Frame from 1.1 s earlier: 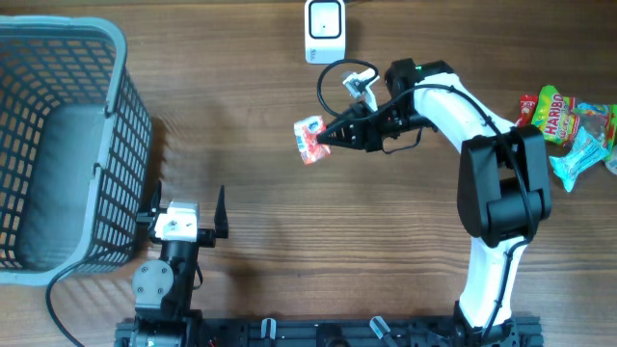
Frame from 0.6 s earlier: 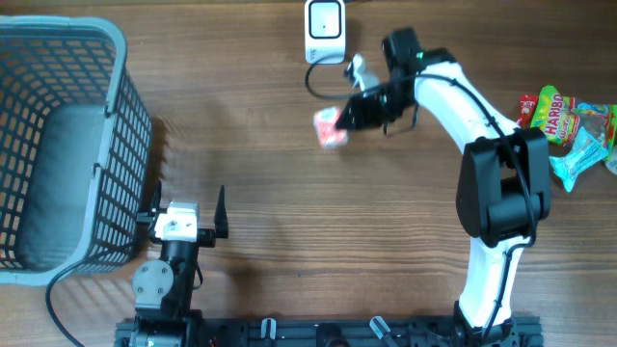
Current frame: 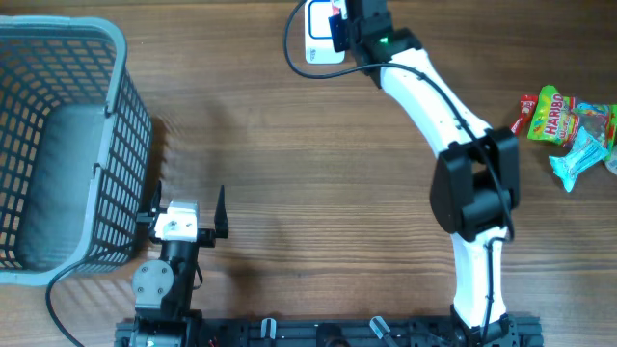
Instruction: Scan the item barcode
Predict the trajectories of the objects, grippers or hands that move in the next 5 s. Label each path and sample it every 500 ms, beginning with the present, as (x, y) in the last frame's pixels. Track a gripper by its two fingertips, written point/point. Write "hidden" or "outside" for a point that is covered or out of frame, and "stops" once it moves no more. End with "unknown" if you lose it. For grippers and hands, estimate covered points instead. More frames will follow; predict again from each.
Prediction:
small red and white packet: (339, 9) hidden (409, 83) (543, 140) (532, 167) stops
robot's right gripper: (348, 15)/(349, 15) (346, 23)/(348, 23) (420, 72)/(422, 72) (556, 133)/(557, 134) (542, 72)/(585, 104) (570, 75)/outside (533, 117)/outside (466, 180)/(533, 161) (445, 176)/(495, 173) stops

